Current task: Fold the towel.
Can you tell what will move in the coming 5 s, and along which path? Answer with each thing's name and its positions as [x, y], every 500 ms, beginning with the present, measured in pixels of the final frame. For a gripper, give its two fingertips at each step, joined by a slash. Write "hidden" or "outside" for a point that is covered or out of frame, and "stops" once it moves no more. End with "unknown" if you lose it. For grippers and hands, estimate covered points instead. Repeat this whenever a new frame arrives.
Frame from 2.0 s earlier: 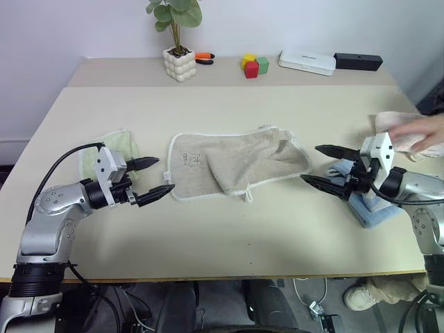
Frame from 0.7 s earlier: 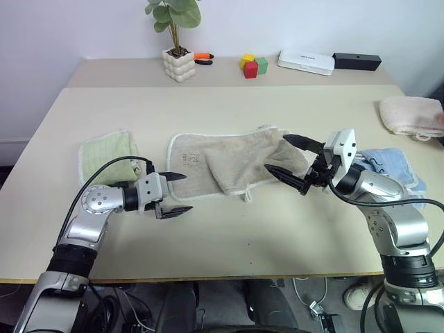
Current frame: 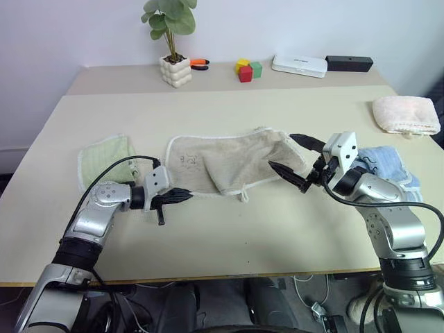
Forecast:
beige towel with white trim: [234, 164] [236, 160] [232, 160] [239, 158] [223, 130] [216, 62] [234, 130] [240, 177] [241, 183] [240, 177] [239, 173]
left gripper: [191, 192]/[193, 196] [169, 162]/[173, 165] [168, 163]/[171, 166] [164, 168]/[168, 171] [151, 103]/[153, 105] [129, 51]/[131, 53] [153, 145]/[154, 149] [154, 212]/[155, 216] [156, 206]/[158, 210] [162, 183]/[164, 187] [167, 163]/[169, 166]
right gripper: [289, 135]/[268, 162] [296, 150]/[284, 180] [285, 153]/[280, 173] [302, 173]/[300, 177] [294, 105]/[293, 108] [316, 40]/[315, 43] [323, 138]/[322, 143] [334, 197]/[333, 204] [331, 191]/[330, 198] [321, 167]/[320, 172] [311, 148]/[310, 151]

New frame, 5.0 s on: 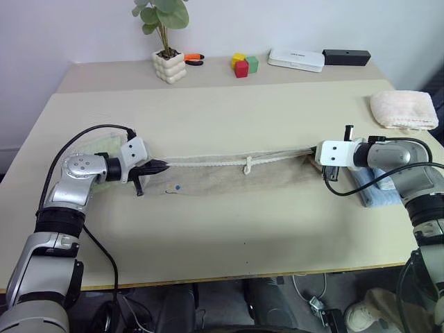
left gripper: [167, 163]/[169, 166] [162, 147]/[170, 160] [156, 130]/[171, 154] [153, 119]/[164, 132] [158, 123]/[161, 125] [164, 139]/[167, 141] [166, 149]/[180, 154] [164, 123]/[186, 140] [176, 134]/[192, 157] [185, 142]/[196, 169] [184, 140]/[197, 167]
right gripper: [311, 148]/[310, 151] [310, 133]/[308, 148] [310, 119]/[305, 145] [309, 107]/[299, 124] [304, 114]/[300, 118] [311, 139]/[308, 142] [326, 155]/[314, 155] [342, 149]/[315, 146] [334, 169]/[316, 158] [326, 182]/[317, 166] [320, 171]/[318, 168]

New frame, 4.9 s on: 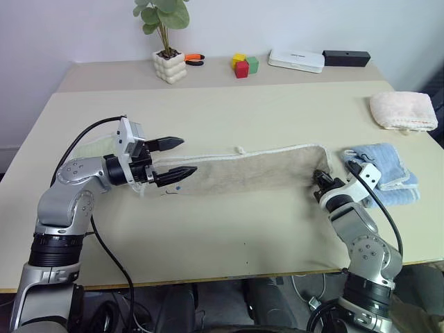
beige towel with white trim: [239, 172] [247, 173] [232, 170] [226, 173] [226, 173] [226, 173] [226, 173] [226, 173] [230, 175] [236, 174] [251, 169]
left gripper: [185, 141]/[197, 168] [184, 139]/[197, 164] [179, 141]/[193, 166] [178, 144]/[191, 170] [178, 144]/[193, 169] [179, 148]/[194, 173] [176, 160]/[197, 173] [166, 195]/[177, 192] [175, 187]/[179, 182] [188, 171]/[190, 168] [231, 163]/[233, 163]
right gripper: [318, 173]/[316, 171] [328, 160]/[325, 158] [273, 161]/[269, 163] [242, 172]/[234, 187] [260, 128]/[241, 140] [250, 164]/[247, 166] [259, 150]/[239, 167] [275, 142]/[259, 169] [274, 141]/[259, 169] [287, 142]/[269, 169] [319, 140]/[298, 164]

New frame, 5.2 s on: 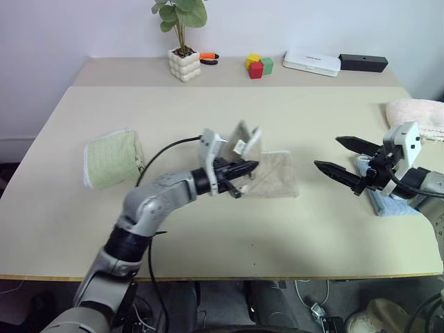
beige towel with white trim: [259, 166] [267, 169] [272, 171] [275, 173] [273, 174] [269, 174] [268, 174] [266, 174] [283, 164] [334, 137] [393, 130]
left gripper: [257, 162]/[259, 164] [265, 161]/[267, 163] [255, 154]/[257, 155] [248, 147]/[250, 149] [252, 148]/[254, 150] [230, 151]/[242, 155] [214, 151]/[226, 166] [198, 152]/[210, 176] [197, 149]/[210, 176] [211, 141]/[224, 168] [223, 138]/[235, 165]
right gripper: [336, 138]/[314, 162] [327, 131]/[311, 148] [318, 122]/[309, 131] [306, 124]/[303, 125] [289, 158]/[285, 159] [314, 159]/[293, 157] [299, 170]/[283, 163] [284, 180]/[272, 168] [288, 168]/[284, 162] [340, 141]/[338, 135] [404, 136]/[403, 130]

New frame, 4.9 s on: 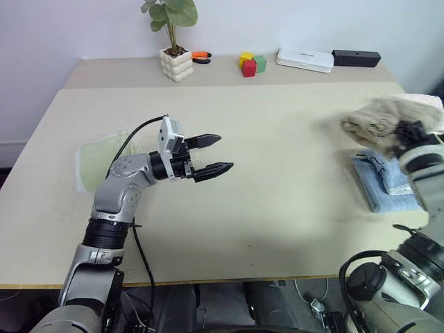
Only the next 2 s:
beige towel with white trim: [391, 123] [402, 156] [400, 166] [400, 169] [400, 172]
left gripper: [221, 137]/[234, 164] [231, 141]/[241, 169] [236, 145]/[247, 172] [235, 145]/[246, 172] [230, 146]/[241, 172]
right gripper: [402, 128]/[400, 122] [413, 168]/[411, 163] [407, 177]/[405, 172] [419, 165]/[404, 154] [435, 137]/[406, 132]

